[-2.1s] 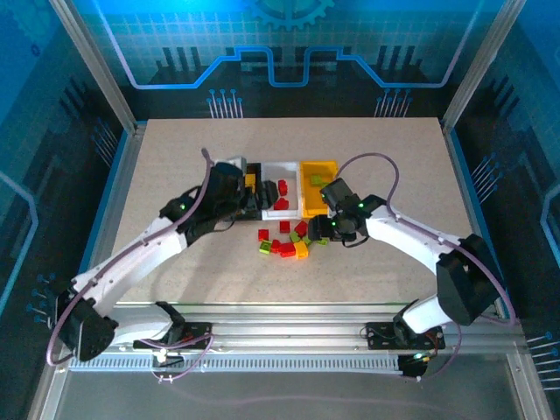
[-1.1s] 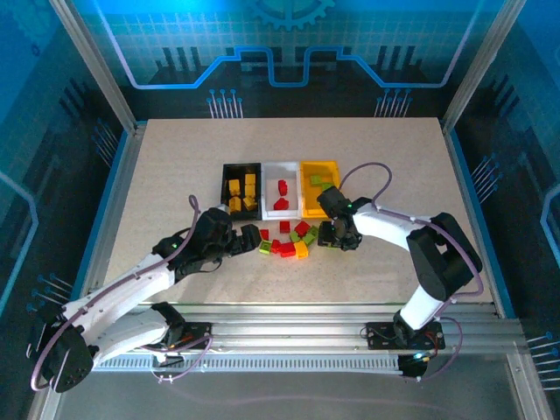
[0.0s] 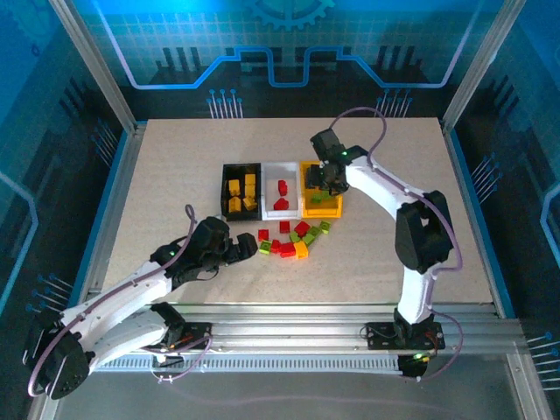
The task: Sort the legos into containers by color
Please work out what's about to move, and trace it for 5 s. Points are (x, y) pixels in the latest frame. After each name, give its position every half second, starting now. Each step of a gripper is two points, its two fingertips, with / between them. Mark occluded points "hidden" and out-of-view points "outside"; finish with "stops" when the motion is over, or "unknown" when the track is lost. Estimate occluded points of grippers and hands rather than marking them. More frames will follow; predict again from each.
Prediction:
green lego brick: (316, 199) hidden (316, 187) (316, 187) (316, 187) (316, 187) hidden hidden hidden (317, 186) (317, 186)
green lego brick: (308, 239) (308, 239) hidden hidden (310, 259) (312, 258) stops
green lego brick: (313, 231) (313, 231) hidden hidden hidden hidden hidden hidden (316, 204) stops
yellow lego brick: (301, 250) (301, 250) (298, 253) (293, 266) stops
red lego brick: (287, 249) (287, 249) (284, 252) (274, 269) stops
robot's right gripper: (312, 183)/(330, 184) (299, 219)/(323, 217) (289, 239)/(309, 236) (288, 268)/(310, 259) (289, 247)/(310, 243) (282, 254)/(299, 251) (286, 247)/(296, 244) (318, 189)/(328, 190) (309, 179)/(330, 181) (313, 241)/(336, 238) (305, 261)/(327, 258)

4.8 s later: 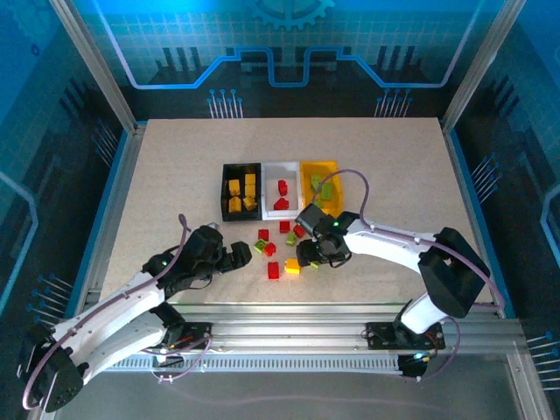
green lego brick: (315, 261) hidden (319, 262) hidden hidden (311, 191) hidden (311, 191) stops
robot's left gripper: (219, 262)/(246, 253) (219, 262)/(246, 253) (219, 263)/(246, 254) (219, 263)/(246, 254) (220, 260)/(248, 251) (231, 253)/(256, 247) (265, 260)/(286, 263) (263, 268)/(279, 272) (258, 271)/(275, 275) (260, 265)/(269, 267) (260, 207)/(270, 206)
robot's right gripper: (305, 259)/(328, 256) (311, 263)/(328, 260) (312, 260)/(328, 258) (312, 225)/(324, 225) (313, 184)/(326, 184) (310, 183)/(332, 184) (320, 203)/(341, 204) (323, 202)/(344, 204) (323, 201)/(345, 203) (324, 202)/(345, 204) (327, 211)/(348, 214)

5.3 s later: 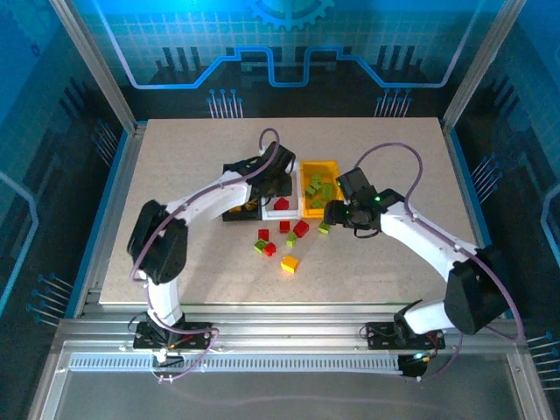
yellow lego brick: (290, 263) (290, 263) (289, 264) (288, 266) hidden hidden hidden (244, 206) stops
robot's left gripper: (275, 186)/(284, 186) (266, 183)/(295, 182) (228, 228)/(258, 223) (206, 258)/(235, 247) (202, 259)/(231, 247) (201, 265)/(230, 252) (201, 266)/(229, 253) (208, 264)/(237, 253) (246, 248)/(270, 245) (249, 243)/(269, 240) (237, 251)/(257, 247)
robot's right gripper: (331, 216)/(352, 219) (332, 220)/(353, 222) (291, 262)/(310, 252) (283, 266)/(298, 256) (269, 249)/(278, 243) (236, 194)/(246, 191) (226, 184)/(243, 179) (241, 187)/(261, 182) (292, 212)/(312, 209) (303, 211)/(322, 209) (305, 212)/(325, 210)

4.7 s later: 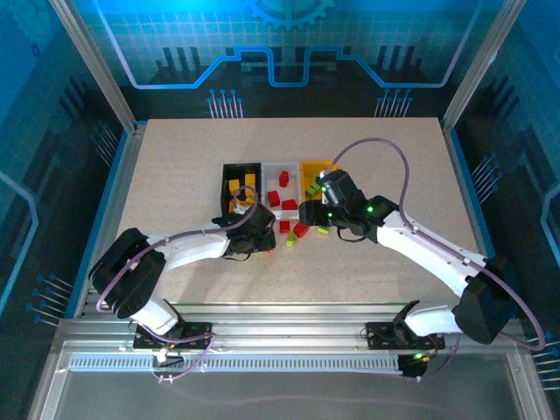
red lego brick: (268, 248) (259, 255) hidden hidden hidden hidden (286, 190) stops
robot's left gripper: (249, 243)/(268, 240) (236, 247)/(260, 243) (254, 250)/(272, 250) (263, 251)/(276, 251) (266, 246)/(273, 247) (281, 180)/(286, 179) (279, 179)/(296, 178) (271, 191)/(303, 190) (227, 243)/(257, 236) (220, 248)/(250, 241) (217, 254)/(248, 246)
robot's right gripper: (304, 211)/(324, 210) (305, 212)/(325, 210) (308, 208)/(328, 207) (311, 211)/(330, 210) (318, 206)/(338, 206) (325, 210)/(345, 211) (326, 220)/(346, 221) (323, 229)/(343, 231) (317, 222)/(335, 224) (330, 224)/(339, 225) (318, 180)/(329, 181)

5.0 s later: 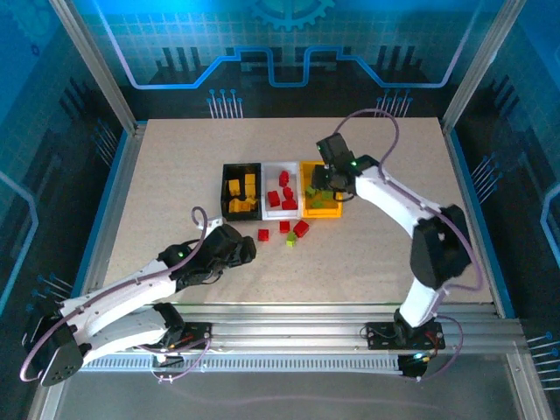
green lego brick: hidden (250, 249) hidden hidden hidden hidden hidden (326, 184) stops
robot's left gripper: (217, 253)/(248, 246) (216, 255)/(247, 247) (230, 257)/(258, 255) (238, 250)/(259, 249) (242, 249)/(253, 248) (274, 222)/(285, 223) (318, 193)/(328, 193) (304, 181)/(335, 183) (242, 225)/(273, 221) (220, 243)/(249, 237) (217, 247)/(247, 240)
robot's right gripper: (318, 180)/(329, 181) (311, 177)/(331, 179) (312, 216)/(334, 217) (316, 211)/(337, 212) (318, 213)/(339, 214) (333, 214)/(354, 216) (343, 226)/(364, 229) (339, 226)/(360, 230) (296, 245)/(317, 244) (285, 238)/(299, 239) (285, 239)/(298, 240)

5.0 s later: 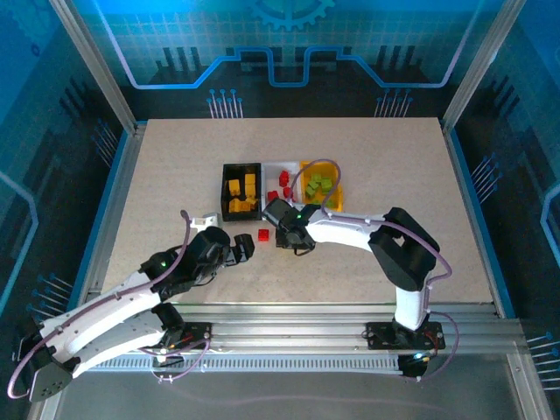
red lego brick: hidden hidden hidden (301, 228) (301, 228) (301, 228) (301, 228) (302, 228) (302, 228) (311, 229) (322, 232)
robot's left gripper: (217, 247)/(247, 240) (216, 248)/(246, 242) (217, 252)/(246, 245) (217, 253)/(247, 246) (216, 255)/(246, 248) (217, 256)/(247, 248) (220, 259)/(249, 251) stops
robot's right gripper: (285, 239)/(297, 240) (291, 241)/(298, 241) (299, 243)/(305, 242) (317, 185)/(324, 185) (310, 180)/(329, 181) (296, 224)/(318, 224) (296, 228)/(317, 231) (297, 224)/(318, 228) (296, 220)/(316, 224) (313, 230)/(325, 233) (318, 226)/(334, 228)

